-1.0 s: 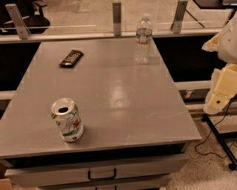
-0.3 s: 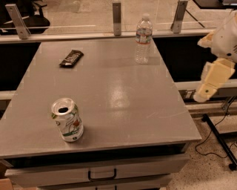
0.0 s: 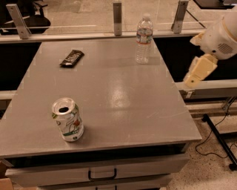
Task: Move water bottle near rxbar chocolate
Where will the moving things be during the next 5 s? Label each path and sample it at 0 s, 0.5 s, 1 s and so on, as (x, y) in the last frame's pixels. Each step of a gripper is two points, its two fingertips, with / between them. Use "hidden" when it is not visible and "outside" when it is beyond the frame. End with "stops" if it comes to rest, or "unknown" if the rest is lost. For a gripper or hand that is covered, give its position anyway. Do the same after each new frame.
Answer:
clear water bottle: (143, 40) (143, 40) (143, 40) (143, 40) (143, 40) (145, 34) (144, 29) (132, 26) (106, 20) (84, 24) (75, 31)
robot gripper: (185, 88)/(191, 41) (163, 73)/(176, 36) (146, 60)/(160, 32) (142, 53)/(153, 33) (137, 46)/(146, 34) (140, 37)/(145, 32) (139, 33)/(145, 27) (127, 31)/(132, 24) (102, 26)/(107, 18) (80, 30)/(85, 21) (71, 36)/(76, 26)

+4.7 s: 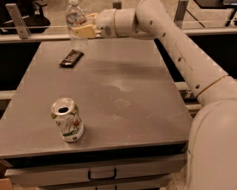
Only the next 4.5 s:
clear water bottle: (77, 26) (74, 33) (74, 37) (76, 39) (77, 41) stops
robot gripper: (72, 32)/(78, 22) (70, 39)/(75, 29) (70, 42)/(75, 32) (71, 44)/(76, 34) (73, 45)/(78, 36) (73, 49)/(79, 36) (74, 54)/(80, 35) (80, 54)/(88, 32) (96, 48)/(110, 24) (107, 44)/(124, 18)

